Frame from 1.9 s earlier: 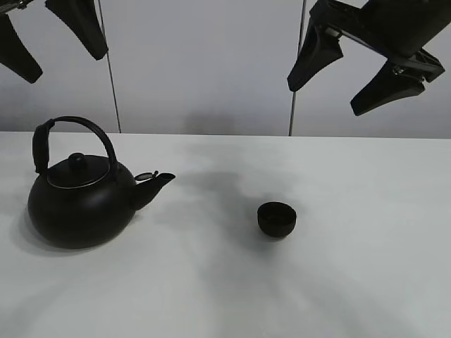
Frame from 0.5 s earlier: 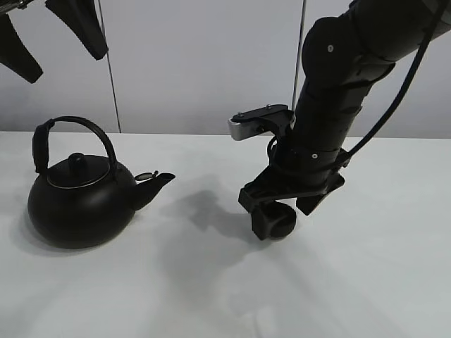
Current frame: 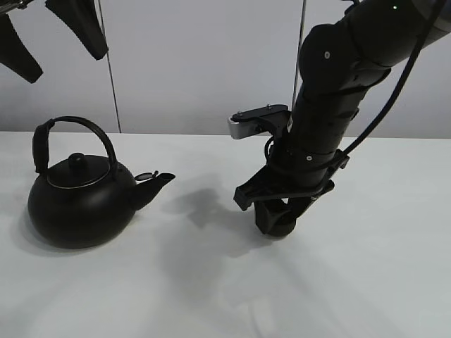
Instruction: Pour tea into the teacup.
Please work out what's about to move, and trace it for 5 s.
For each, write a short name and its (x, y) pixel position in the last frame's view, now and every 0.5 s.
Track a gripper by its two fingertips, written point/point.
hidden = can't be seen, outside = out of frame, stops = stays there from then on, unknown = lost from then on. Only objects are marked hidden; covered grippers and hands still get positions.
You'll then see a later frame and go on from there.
small black teacup: (276, 220) (275, 220) (264, 201) (224, 196) (213, 216) (209, 224) stops
right gripper: (264, 231)/(291, 217) (262, 231)/(290, 217) (249, 212)/(280, 197) (209, 208)/(241, 192) (195, 236)/(236, 209) (212, 198)/(263, 172) outside outside outside outside outside

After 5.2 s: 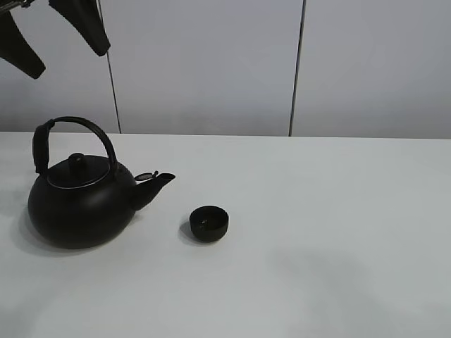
left gripper: (39, 74)/(105, 51) (39, 74)/(105, 51) (39, 74)/(105, 51) (33, 81)/(99, 59) outside outside outside (0, 101)/(39, 107) (0, 149)/(62, 157) (38, 155)/(71, 164) (45, 144)/(65, 149)

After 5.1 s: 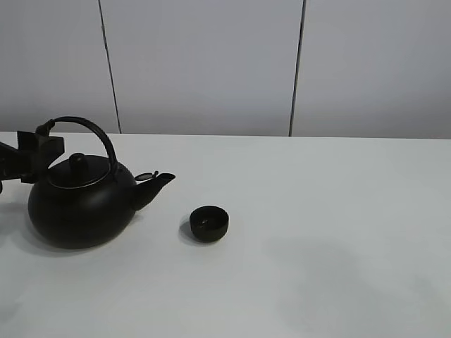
black teapot: (87, 194) (87, 194) (86, 193) (88, 191) (92, 190) (103, 173) (120, 169) (122, 172) (120, 176) stops
left gripper: (46, 141)/(63, 146) (53, 143)/(63, 147) (53, 144)/(60, 148) (53, 144)/(59, 147) (63, 140)/(69, 143) (76, 121)/(83, 124) (96, 116)/(103, 119) (102, 117)/(108, 121) (102, 119)/(108, 123) stops

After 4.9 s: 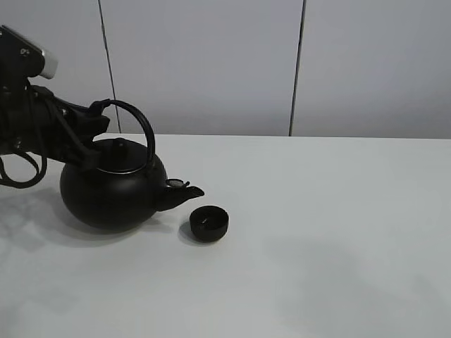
black teapot: (118, 178) (123, 176) (122, 178) (122, 180) (126, 175) (118, 176) (105, 188) (101, 198) (99, 203) stops
left gripper: (102, 121)/(109, 125) (106, 119)/(113, 123) (107, 121)/(113, 124) (108, 122)/(114, 126) (107, 119)/(113, 122) (93, 123)/(99, 126) (77, 135)/(83, 138) (73, 144)/(79, 148) (64, 145)/(78, 150) (40, 128)/(88, 141) (13, 67)/(58, 76)

